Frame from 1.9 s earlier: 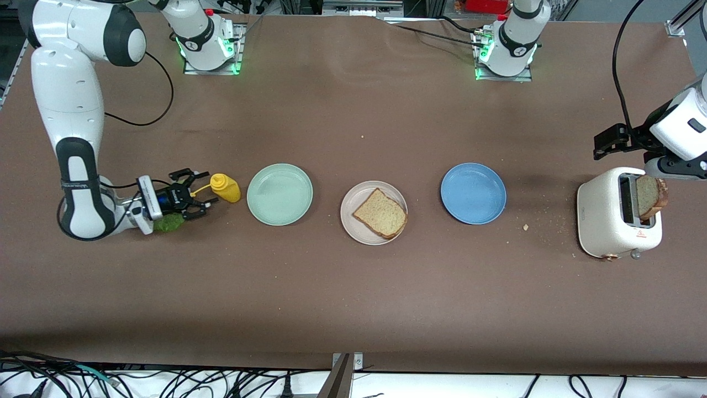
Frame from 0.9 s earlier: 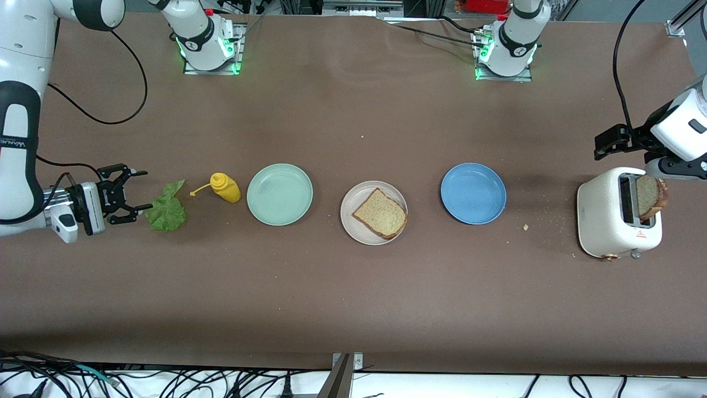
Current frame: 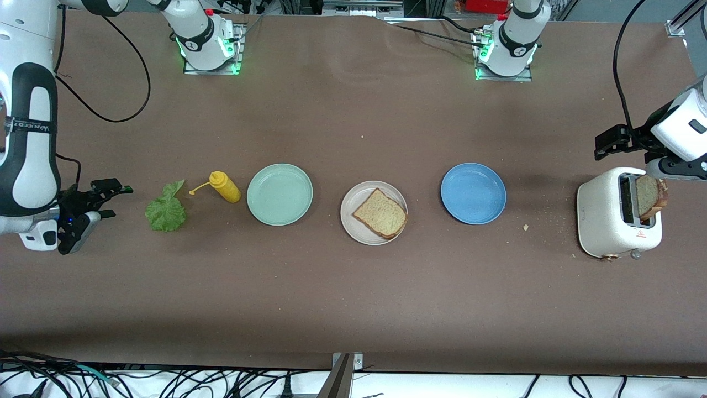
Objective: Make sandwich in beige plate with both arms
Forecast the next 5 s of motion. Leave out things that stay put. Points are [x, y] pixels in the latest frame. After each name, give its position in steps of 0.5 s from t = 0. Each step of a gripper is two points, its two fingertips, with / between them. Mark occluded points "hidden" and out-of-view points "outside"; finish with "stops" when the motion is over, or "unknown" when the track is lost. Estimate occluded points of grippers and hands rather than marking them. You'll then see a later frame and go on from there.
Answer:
green lettuce leaf: [166, 210] [166, 210] [166, 210] [165, 209] [161, 210] [158, 213] [151, 210] [159, 197] [188, 180] [231, 167] [289, 164]
robot's left gripper: [598, 155]/[645, 158] [598, 155]/[644, 158] [598, 155]/[644, 158] [598, 155]/[645, 158] [598, 155]/[644, 158] [598, 155]/[645, 158] [598, 155]/[645, 158] [598, 155]/[645, 158] [599, 155]/[646, 158] [604, 156]/[650, 158] [630, 165]/[676, 169]
robot's right gripper: [113, 211]/[129, 190] [125, 212]/[149, 199] [136, 211]/[162, 203] [150, 206]/[169, 201] [158, 207]/[163, 205] [153, 210]/[156, 209] [146, 206]/[149, 205] [135, 191]/[138, 190] [159, 175]/[162, 173] [223, 158]/[226, 157] [278, 154]/[281, 153]

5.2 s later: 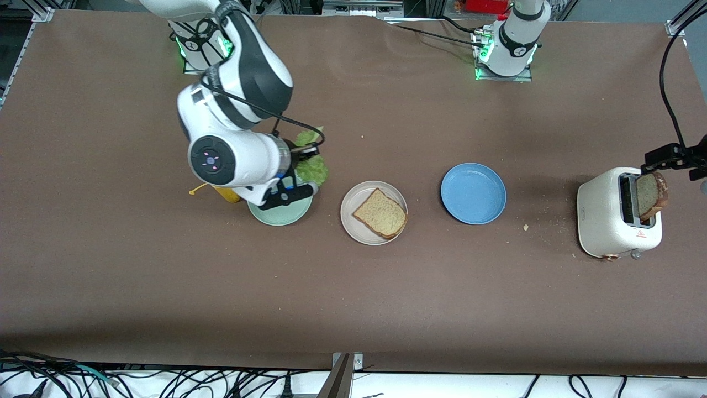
green lettuce leaf: [310, 163] [341, 182] [371, 202] [376, 213] [374, 216] stops
bread slice with brown crust: [648, 197] [648, 197] [648, 197] [649, 197] [659, 196] [671, 194] [654, 195] [584, 199] [502, 201] [443, 196] [412, 199]
robot's left gripper: [644, 170]/[690, 174] [655, 185]/[699, 192] [652, 190]/[691, 197] [645, 188]/[676, 194] [659, 190]/[664, 191] [678, 185]/[682, 186] [681, 184]/[685, 186] [598, 191]/[601, 192] [499, 197]/[501, 198] [452, 195]/[454, 196] [421, 198]/[422, 199]
robot's right gripper: [301, 156]/[305, 155] [342, 169]/[346, 168] [375, 191]/[378, 191] [372, 209]/[375, 209] [368, 213]/[388, 211] [343, 217]/[373, 212] [287, 203]/[321, 199] [199, 200]/[238, 200] [130, 193]/[173, 196] [122, 197]/[163, 199] [86, 182]/[128, 181]

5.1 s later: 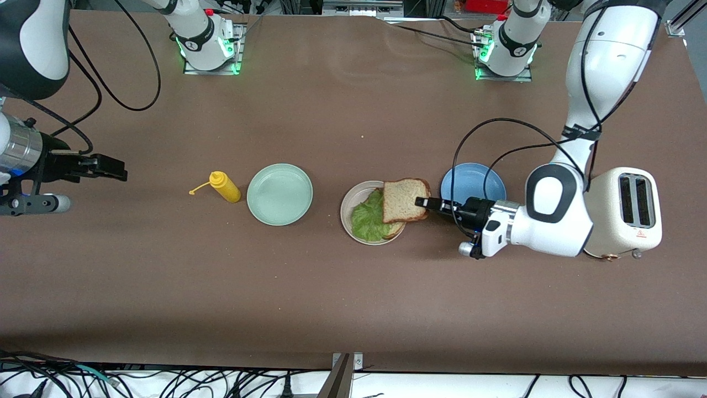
bread slice with brown crust: [405, 200] [390, 203] [378, 206] [375, 208] [381, 210] stops
robot's left gripper: [415, 200]/[416, 201] [394, 206]/[396, 206] [385, 206]/[386, 207] [384, 208]/[387, 209] [390, 212]/[404, 217] [409, 225]/[423, 228] [454, 240]/[473, 243] [515, 235]/[541, 239] [556, 218]/[589, 223] [571, 205]/[607, 208] [589, 176]/[631, 180]
robot's right gripper: [80, 177]/[123, 176] [62, 148]/[104, 147] [64, 133]/[109, 133] [57, 135]/[101, 136] stops

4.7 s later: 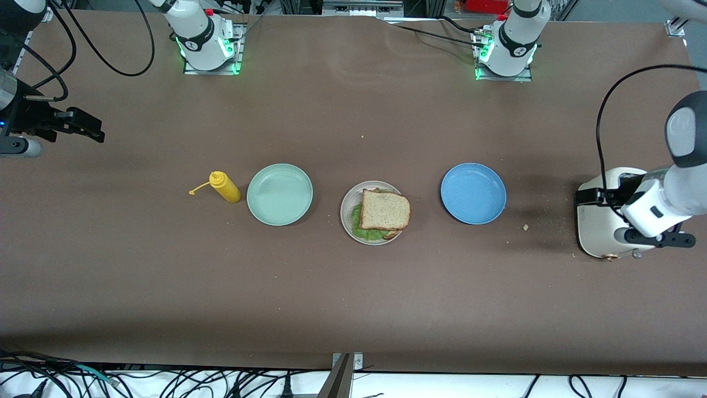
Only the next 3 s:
robot's left gripper: [576, 200]/[614, 203] [595, 161]/[638, 165] [610, 126]/[656, 131] [611, 134]/[660, 139] [607, 133]/[656, 137] [604, 132]/[651, 136] [603, 132]/[650, 136]

